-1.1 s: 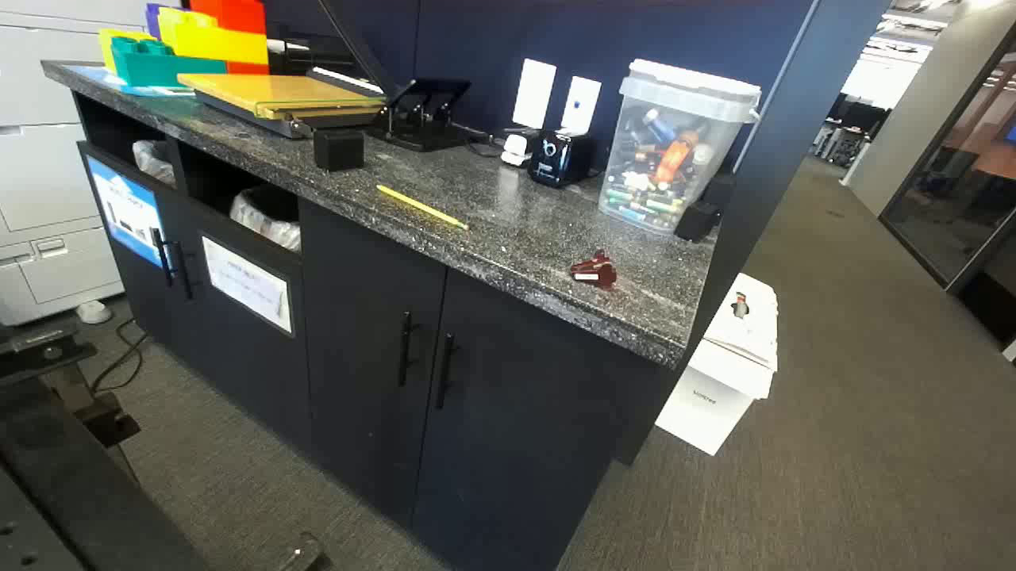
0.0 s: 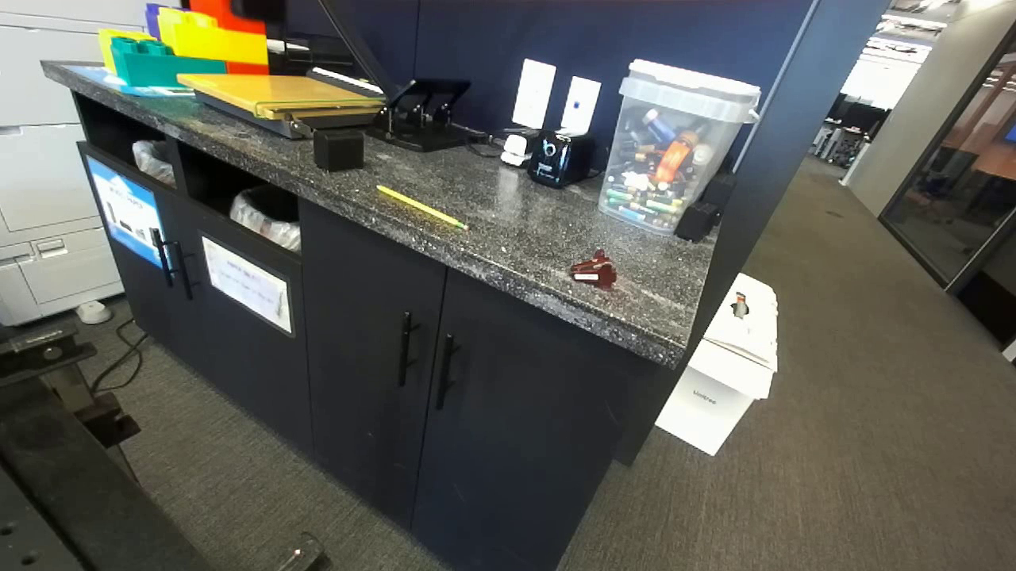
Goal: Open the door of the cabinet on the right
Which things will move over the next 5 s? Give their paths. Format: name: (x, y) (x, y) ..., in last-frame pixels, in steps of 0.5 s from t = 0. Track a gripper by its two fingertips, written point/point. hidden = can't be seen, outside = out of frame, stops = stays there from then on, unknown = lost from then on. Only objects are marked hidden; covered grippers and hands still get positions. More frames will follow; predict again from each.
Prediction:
dark cabinet door with black handle: (513, 439) (513, 439) (513, 439) (513, 439) (513, 439) (513, 439) (513, 439) (512, 442) (508, 455) (502, 468) (502, 468)
gripper: (258, 11)/outside (429, 255)/(367, 207) (459, 364)/(413, 315) (465, 399)/(419, 357) (465, 401)/(422, 363) (468, 376)/(428, 343) (467, 370)/(443, 351) (451, 370)/(443, 364) (441, 389)/(433, 383) (431, 414)/(421, 408) (431, 415)/(421, 408)

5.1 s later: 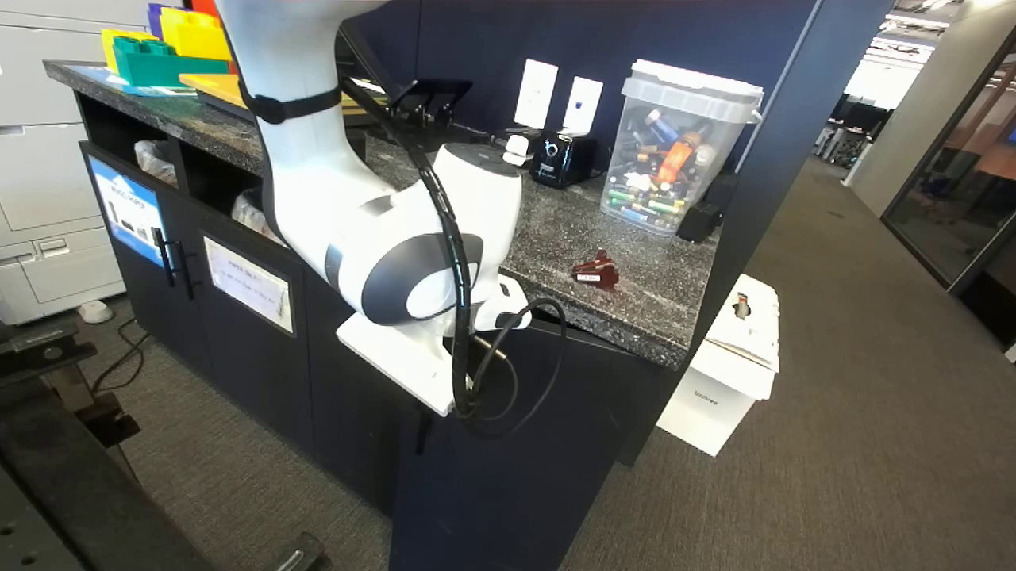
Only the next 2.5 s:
dark cabinet door with black handle: (502, 468) (499, 477) (498, 484) (498, 503) hidden hidden
gripper: (430, 416)/(421, 409) (425, 438)/(415, 432) (424, 463)/(412, 457) (429, 497)/(416, 492) (446, 542)/(431, 540) outside

